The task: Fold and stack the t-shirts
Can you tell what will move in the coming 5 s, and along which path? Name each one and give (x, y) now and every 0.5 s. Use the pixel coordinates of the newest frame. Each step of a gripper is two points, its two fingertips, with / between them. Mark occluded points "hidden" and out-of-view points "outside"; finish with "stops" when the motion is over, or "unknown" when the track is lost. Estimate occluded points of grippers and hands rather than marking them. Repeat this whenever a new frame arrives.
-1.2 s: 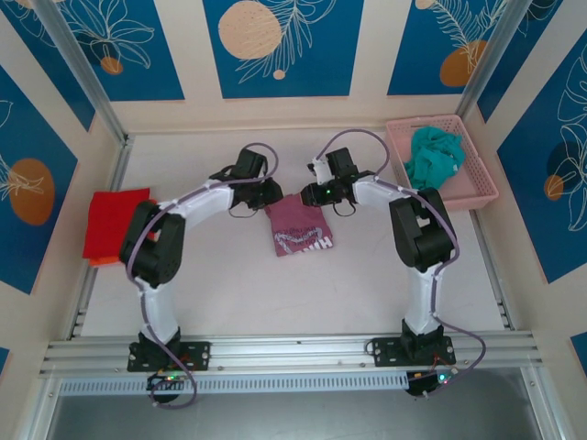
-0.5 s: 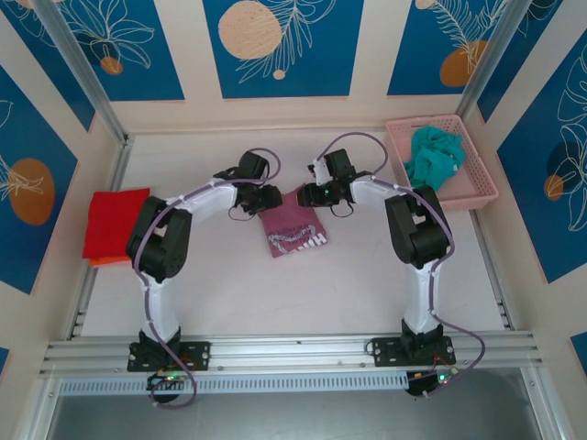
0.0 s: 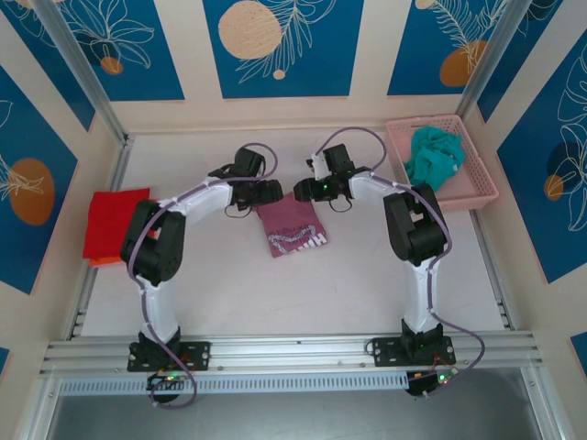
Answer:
folded maroon t-shirt: (290, 224) (295, 224) (276, 224) (267, 224) (260, 225) (258, 225) (255, 227) (251, 227) (251, 228) (234, 231) (185, 225)
robot's left gripper: (254, 201)/(276, 195) (268, 209)/(277, 206) (264, 206)/(265, 205) (233, 214)/(251, 207) (229, 231)/(248, 220) (239, 232)/(254, 222) (240, 231)/(250, 223) (243, 230)/(249, 224) (254, 224)/(256, 223) (233, 220)/(234, 220) (183, 217)/(185, 216)
robot's right gripper: (295, 195)/(309, 194) (295, 199)/(308, 198) (284, 207)/(298, 207) (286, 201)/(304, 198) (281, 213)/(299, 213) (269, 221)/(283, 223) (262, 221)/(270, 224) (259, 225)/(266, 228) (272, 220)/(289, 224) (270, 231)/(286, 225) (251, 243)/(262, 227)

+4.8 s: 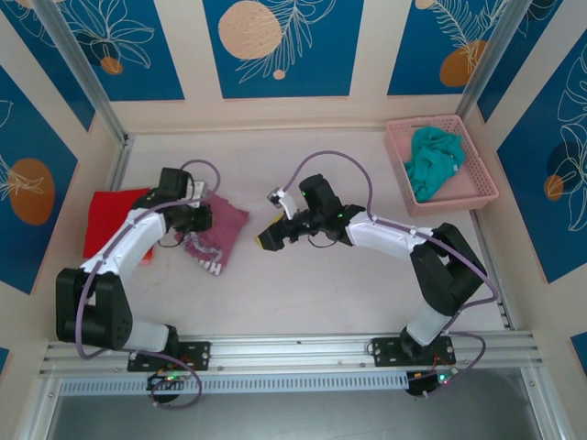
folded maroon t-shirt: (211, 232) (146, 215) (118, 199) (115, 209) (115, 218) stops
robot's left gripper: (207, 221)/(208, 221) (145, 204)/(147, 203) (114, 189)/(116, 188) (110, 200)/(112, 200) (101, 211)/(106, 210) (83, 210)/(117, 198) (100, 213)/(131, 201) (109, 217)/(138, 200) (148, 201)/(181, 193) (161, 227)/(194, 226) (173, 212)/(204, 213)
robot's right gripper: (257, 240)/(269, 227) (243, 253)/(251, 233) (241, 256)/(248, 235) (240, 255)/(247, 234) (240, 256)/(247, 235) (242, 258)/(250, 237) (245, 259)/(254, 239) (258, 254)/(269, 235) (317, 215)/(339, 204) (375, 213)/(406, 213) (375, 207)/(404, 209)

